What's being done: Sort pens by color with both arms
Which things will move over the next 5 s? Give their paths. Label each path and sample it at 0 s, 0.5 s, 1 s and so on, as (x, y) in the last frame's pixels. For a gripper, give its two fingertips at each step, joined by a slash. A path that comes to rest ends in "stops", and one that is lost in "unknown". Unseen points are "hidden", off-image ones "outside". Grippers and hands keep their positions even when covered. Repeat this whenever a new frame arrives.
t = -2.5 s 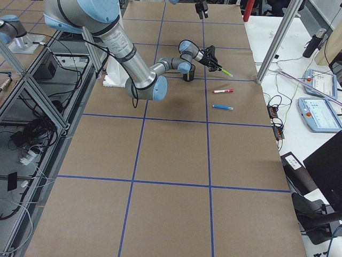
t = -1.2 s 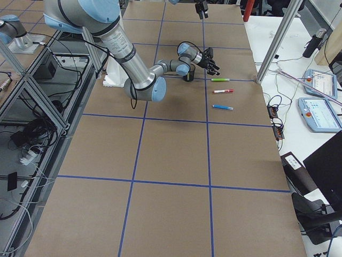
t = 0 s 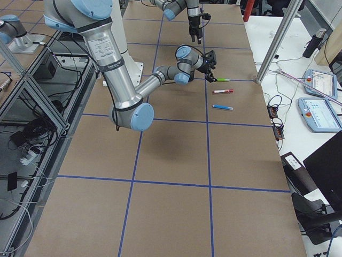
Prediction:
robot's left gripper: (194, 42)/(199, 44) (189, 50)/(194, 53) (188, 54)/(194, 57) (190, 57)/(197, 59) (186, 61)/(194, 63) (184, 63)/(191, 65) (185, 62)/(192, 64) (186, 63)/(193, 64) (186, 63)/(192, 65) (188, 64)/(191, 65) (190, 63)/(191, 63)
robot's right gripper: (215, 69)/(216, 81) (205, 82)/(206, 95) (204, 84)/(203, 98) (205, 88)/(203, 102) (205, 88)/(203, 102) (205, 89)/(203, 103) stops

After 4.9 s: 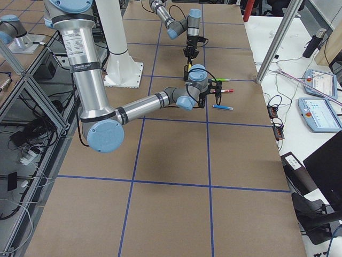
yellow marker: (190, 69) (193, 60) (203, 55) (214, 50) (221, 49) (223, 52) (224, 56) (225, 58) (224, 61) (223, 63) (221, 66)
robot's left gripper: (189, 64)/(191, 64) (192, 56)/(194, 56) (199, 43)/(201, 43) (214, 38)/(216, 37) (215, 44)/(217, 44) (219, 52)/(220, 52) (220, 53)/(221, 54) (220, 55)/(221, 56) (220, 56)/(221, 57) (219, 55)/(222, 57) (217, 48)/(221, 53)
robot's right gripper: (205, 92)/(203, 105) (205, 92)/(203, 105) (206, 90)/(204, 104) (210, 87)/(208, 100) stops

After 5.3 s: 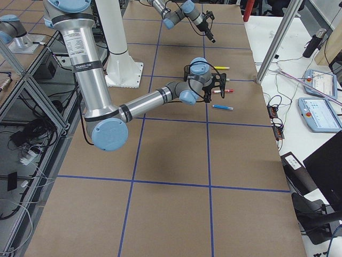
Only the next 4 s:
robot's left gripper: (214, 38)/(216, 43) (206, 17)/(205, 24) (197, 8)/(194, 14) (194, 5)/(192, 10) stops
robot's right gripper: (211, 86)/(210, 100) (217, 100)/(216, 115) (208, 126)/(210, 140) (203, 131)/(205, 146) (202, 131)/(205, 146) (200, 132)/(204, 147) (197, 134)/(200, 149) stops

